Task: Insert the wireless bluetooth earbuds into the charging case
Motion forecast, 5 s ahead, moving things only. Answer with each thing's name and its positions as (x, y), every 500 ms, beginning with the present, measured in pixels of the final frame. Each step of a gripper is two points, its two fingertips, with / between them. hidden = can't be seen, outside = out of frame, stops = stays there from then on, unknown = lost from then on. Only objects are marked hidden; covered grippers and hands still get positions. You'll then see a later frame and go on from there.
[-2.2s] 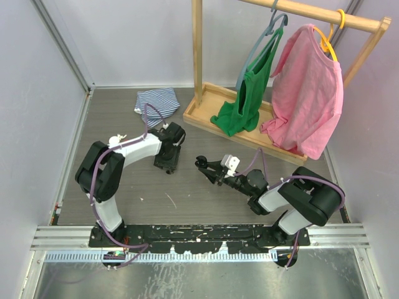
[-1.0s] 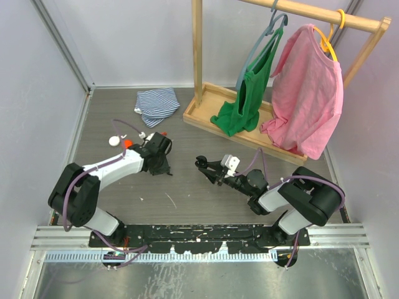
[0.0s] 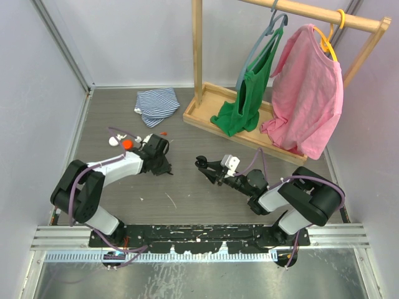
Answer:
robot's left gripper: (166, 170)/(169, 169) (167, 168)/(169, 167) (165, 164)/(167, 164) (172, 151)/(175, 151) (191, 149)/(193, 151) (201, 152)/(204, 155) (202, 156)/(204, 158) (202, 156)/(205, 159) (203, 157)/(205, 160) (202, 157)/(205, 160) (204, 160)/(207, 164)

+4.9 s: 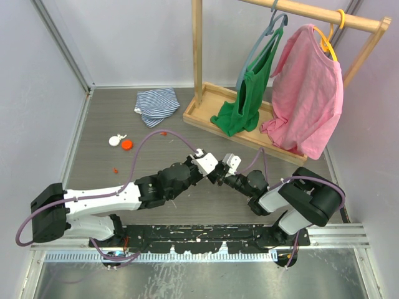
black charging case: hidden hidden (202, 161) (201, 163) (200, 165) (199, 167) (198, 168) (201, 162) (209, 154) (218, 150) (221, 149)
robot's left gripper: (203, 159)/(206, 163) (202, 161)/(207, 166) (193, 154)/(204, 162) (179, 146)/(196, 154) (185, 153)/(200, 155) (197, 160)/(206, 160) (198, 160)/(204, 161) (189, 156)/(197, 159) (145, 152)/(167, 152) (116, 152)/(141, 153) (110, 153)/(135, 153)
robot's right gripper: (200, 167)/(203, 161) (200, 166)/(203, 161) (200, 166)/(204, 161) (199, 168)/(202, 162) (197, 171)/(200, 166) (195, 172)/(197, 167) (194, 172)/(197, 166) (196, 168)/(199, 163) (206, 154)/(209, 152) (216, 152)/(220, 152) (219, 150)/(223, 152)

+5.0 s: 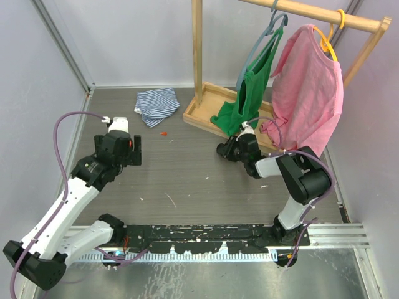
orange charging case: (127, 145) (127, 145) (127, 145) (127, 145) (127, 145) (127, 145) (128, 144) (133, 144) (148, 143) (161, 144) hidden
robot's left gripper: (110, 153)/(135, 153) (107, 154)/(133, 152) (105, 154)/(131, 152) (107, 155)/(129, 146) (114, 143)/(134, 135) (117, 144)/(134, 139) (121, 147)/(135, 143) (125, 147)/(135, 144) (140, 140)/(150, 140) (159, 141)/(169, 146) (169, 147)/(176, 157)
robot's right gripper: (219, 150)/(223, 152) (218, 150)/(226, 152) (224, 157)/(235, 159) (211, 162)/(221, 159) (207, 162)/(218, 157) (208, 162)/(219, 157) (208, 163)/(219, 158) (208, 163)/(219, 158) (208, 161)/(220, 156) (207, 158)/(219, 153) (204, 152)/(216, 147)

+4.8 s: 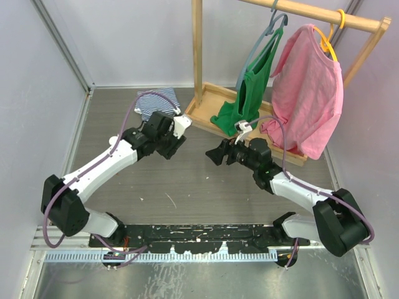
orange charging case: hidden hidden hidden (190, 170) (193, 151) (195, 146) hidden hidden (193, 147) hidden hidden
robot's left gripper: (166, 143)/(174, 151) (174, 148)/(180, 159) (184, 157)/(188, 170) (186, 158)/(190, 171) (181, 153)/(190, 170) (172, 149)/(188, 158) (181, 145)/(198, 152) (183, 145)/(198, 150) (188, 144)/(200, 148) (187, 150)/(196, 153) (183, 151)/(192, 155)
robot's right gripper: (206, 153)/(219, 148) (203, 154)/(213, 149) (196, 156)/(204, 150) (188, 160)/(193, 156) (195, 162)/(205, 157) (209, 160)/(223, 155) (219, 156)/(235, 154) (220, 154)/(236, 152) (219, 155)/(235, 152) (216, 156)/(232, 153) (210, 159)/(224, 156)

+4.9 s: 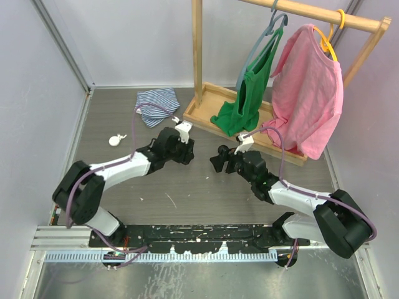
orange charging case: hidden (186, 154) (188, 156) (189, 158) hidden hidden (196, 160) (198, 160) (197, 161) (195, 165) (194, 168)
robot's left gripper: (184, 151)/(192, 155) (183, 151)/(191, 158) (186, 151)/(192, 161) (188, 154)/(194, 164) (189, 155)/(194, 166) (186, 152)/(195, 170) (181, 149)/(193, 166) (184, 150)/(194, 161) (190, 154)/(196, 162) (193, 159)/(196, 165) (193, 164)/(194, 166)
robot's right gripper: (211, 159)/(225, 156) (201, 153)/(213, 149) (194, 155)/(202, 150) (189, 159)/(194, 157) (188, 163)/(191, 161) (189, 164)/(192, 161) (197, 163)/(199, 160) (197, 162)/(199, 158) (195, 166)/(196, 160) (195, 168)/(195, 163) (195, 171)/(195, 165)

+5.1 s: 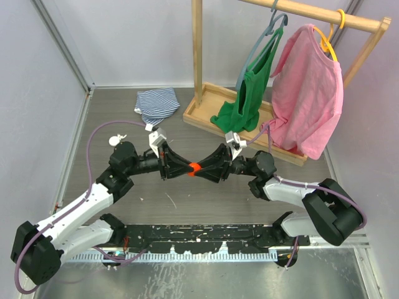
orange charging case: (194, 169) (194, 169) (194, 169) (193, 169) (194, 169) (195, 169) (193, 169) (193, 169) (196, 167) (199, 164) (200, 162)
robot's left gripper: (192, 165)/(193, 167) (191, 164)/(192, 167) (191, 164)/(192, 167) (190, 164)/(191, 167) (190, 160)/(193, 168) (188, 159)/(194, 168) (187, 156)/(193, 165) (182, 151)/(192, 159) (160, 150)/(179, 153) (123, 164)/(144, 155) (105, 179)/(120, 164)

